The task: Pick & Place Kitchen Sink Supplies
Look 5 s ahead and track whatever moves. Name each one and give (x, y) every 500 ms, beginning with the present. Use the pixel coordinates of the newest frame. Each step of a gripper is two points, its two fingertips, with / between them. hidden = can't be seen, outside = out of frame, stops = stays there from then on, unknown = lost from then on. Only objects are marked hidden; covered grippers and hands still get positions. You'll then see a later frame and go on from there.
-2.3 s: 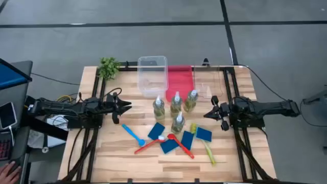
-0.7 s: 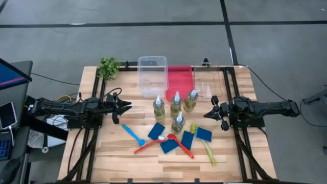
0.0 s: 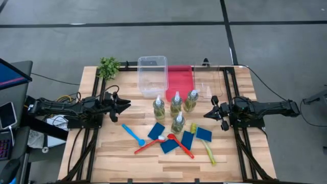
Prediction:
left gripper: (131, 101)/(131, 105) (127, 97)/(127, 100) (130, 96)/(130, 99) (135, 97)/(135, 100) (139, 98)/(139, 101) stops
right gripper: (203, 116)/(203, 117) (204, 113)/(204, 114) (204, 108)/(204, 110) (204, 102)/(204, 105) (204, 96)/(204, 100) (201, 94)/(199, 100) (200, 90)/(198, 97) (198, 90)/(195, 96) (196, 89)/(193, 95) (195, 88)/(191, 94) (194, 89)/(190, 94)

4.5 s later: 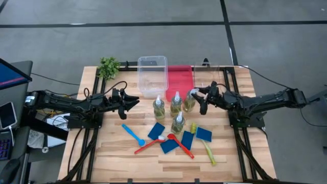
soap pump bottle: (190, 101) (190, 101) (189, 101) (189, 101) (190, 97) (192, 92) (194, 84) (189, 77) (180, 72) (171, 67) (160, 68)
right gripper: (195, 88)/(191, 94) (194, 89)/(190, 94) (194, 90)/(189, 94) (193, 91)/(188, 94) (193, 87)/(188, 89) (195, 82)/(188, 84) (199, 73)/(192, 76) (195, 67)/(188, 69) (185, 62)/(178, 64) (175, 56)/(168, 58) (161, 58)/(155, 60)

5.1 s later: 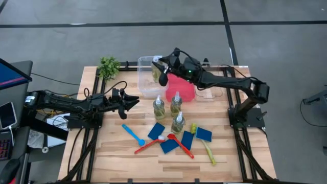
soap pump bottle: (157, 69) (154, 76) (153, 79) (155, 80) (157, 81) stops
right gripper: (158, 59)/(152, 62) (154, 66)/(148, 70) (153, 71)/(147, 74) (154, 73)/(149, 76) (156, 74)/(152, 78) (158, 75)/(154, 80) (161, 74)/(157, 79) (164, 73)/(160, 79) (169, 71)/(166, 78) (180, 67)/(176, 75) (193, 64)/(190, 75)

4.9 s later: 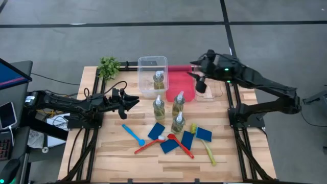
left gripper: (139, 98)/(139, 101) (140, 96)/(141, 100) (149, 96)/(150, 101) (153, 96)/(154, 100) (153, 96)/(154, 103) (156, 97)/(157, 105) (160, 97)/(162, 105) (161, 99)/(164, 106) (161, 100)/(164, 106) (159, 98)/(162, 104) (149, 91)/(152, 96)
right gripper: (190, 62)/(187, 73) (204, 73)/(203, 82) (209, 77)/(208, 86) (212, 78)/(211, 87) stops

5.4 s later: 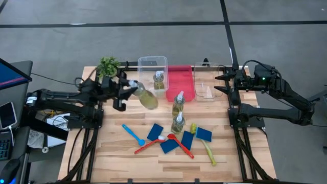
soap pump bottle: (145, 96) (135, 75) (137, 63) (144, 63) (151, 63) (156, 63) (156, 66) stops
left gripper: (134, 82)/(138, 87) (123, 66)/(128, 68) (129, 53)/(134, 54) (138, 53)/(143, 55) (147, 54)/(152, 56) (155, 54)/(160, 57) (154, 55)/(161, 58) (156, 54)/(161, 59) (153, 56)/(158, 62) (152, 64)/(156, 71) (151, 72)/(153, 80)
right gripper: (215, 78)/(214, 87) (215, 78)/(214, 87) (215, 77)/(214, 85) (215, 77)/(214, 85) (215, 77)/(214, 85) (215, 77)/(214, 85) (215, 77)/(214, 85) (215, 77)/(214, 85) (213, 78)/(212, 86) (206, 83)/(206, 91) (200, 88)/(200, 97)

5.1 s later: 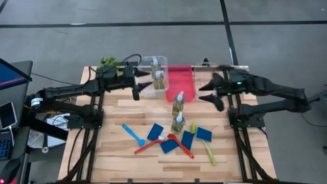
soap pump bottle: (178, 105) (178, 105) (178, 105) (179, 104) (180, 104) (180, 106) (175, 101) (163, 87) (150, 73) (145, 65) (147, 64)
left gripper: (151, 74)/(153, 82) (161, 87)/(161, 96) (176, 91)/(176, 99) (180, 91)/(181, 99) (183, 93)/(184, 99) (183, 96)/(184, 101) (176, 91)/(179, 96) (162, 76)/(166, 80) (148, 61)/(153, 64) (143, 51)/(148, 54) (147, 51)/(152, 54)
right gripper: (198, 89)/(198, 98) (189, 97)/(189, 105) (204, 94)/(205, 103) (214, 91)/(215, 100) (219, 90)/(221, 99) stops

